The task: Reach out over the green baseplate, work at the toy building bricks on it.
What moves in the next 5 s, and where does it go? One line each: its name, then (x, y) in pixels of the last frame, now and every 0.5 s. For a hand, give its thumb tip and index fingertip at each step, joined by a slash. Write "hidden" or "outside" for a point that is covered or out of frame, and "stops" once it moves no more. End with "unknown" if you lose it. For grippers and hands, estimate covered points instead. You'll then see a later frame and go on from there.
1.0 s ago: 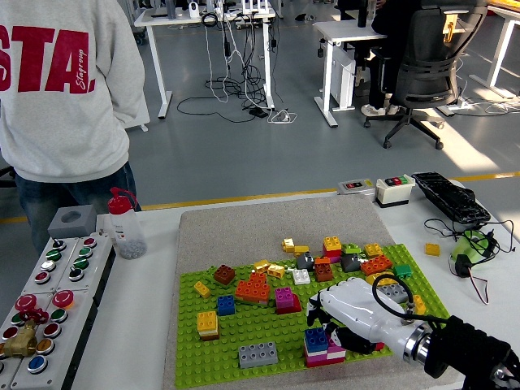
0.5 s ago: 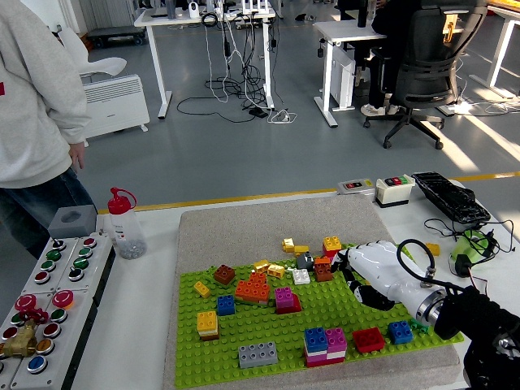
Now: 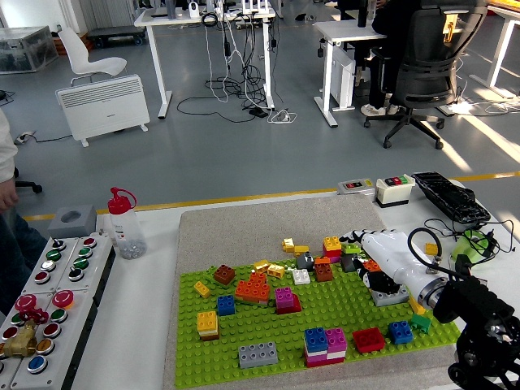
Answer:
white and black five-fingered robot hand: (357, 263)/(340, 240) (362, 263)/(348, 228) (371, 232)/(370, 226) (441, 217)/(430, 208) (492, 206)/(475, 196) (503, 205)/(485, 196) (502, 209)/(484, 201) (508, 209)/(488, 201) (515, 208)/(495, 200) (518, 206)/(500, 198) (518, 206)/(503, 198)

